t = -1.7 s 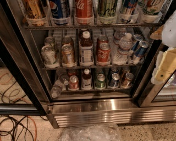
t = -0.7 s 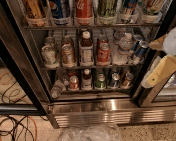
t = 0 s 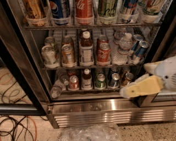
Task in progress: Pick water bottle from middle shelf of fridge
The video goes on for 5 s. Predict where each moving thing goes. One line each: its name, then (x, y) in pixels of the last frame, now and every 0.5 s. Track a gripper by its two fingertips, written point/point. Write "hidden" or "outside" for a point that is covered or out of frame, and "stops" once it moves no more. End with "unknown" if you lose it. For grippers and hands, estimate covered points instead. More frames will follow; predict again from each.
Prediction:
robot gripper: (121, 93)/(144, 66) (105, 82)/(135, 63) (100, 74)/(134, 60) (100, 69)/(135, 58) (101, 65)/(141, 54) (106, 60)/(150, 46) (111, 58)/(154, 41) (112, 60)/(155, 41) (113, 61)/(155, 45) (112, 64)/(153, 52) (110, 66)/(150, 56)

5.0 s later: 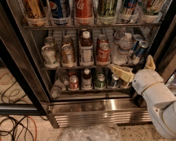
robot gripper: (110, 66)/(150, 56) (109, 67)/(148, 57) (108, 67)/(145, 58) (108, 65)/(145, 58) (110, 63)/(142, 58) (115, 60)/(137, 57) (119, 59)/(133, 57) (120, 59)/(132, 57) (117, 57)/(132, 54) (114, 55)/(131, 51) (114, 53)/(129, 50)

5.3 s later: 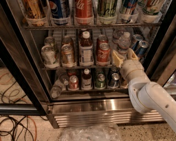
clear plastic water bottle: (122, 48) (122, 49) (123, 49) (124, 49) (124, 49) (124, 49) (125, 49) (127, 46) (121, 40) (112, 32) (103, 23)
robot gripper: (114, 51)/(130, 49) (112, 50)/(131, 48) (112, 49)/(132, 48) (114, 49)/(132, 49) (115, 49)/(131, 49) (116, 49)/(132, 49) (117, 47)/(133, 49) (118, 45)/(135, 46) (112, 40)/(129, 39) (102, 33)/(118, 31) (92, 26)/(108, 23)

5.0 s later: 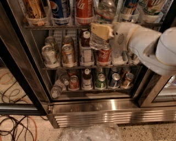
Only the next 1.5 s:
clear plastic water bottle: (103, 23) (105, 23) (104, 23) (93, 43)
robot gripper: (92, 26)/(108, 23) (94, 25)/(111, 22) (93, 26)/(109, 23) (82, 46)/(100, 42)

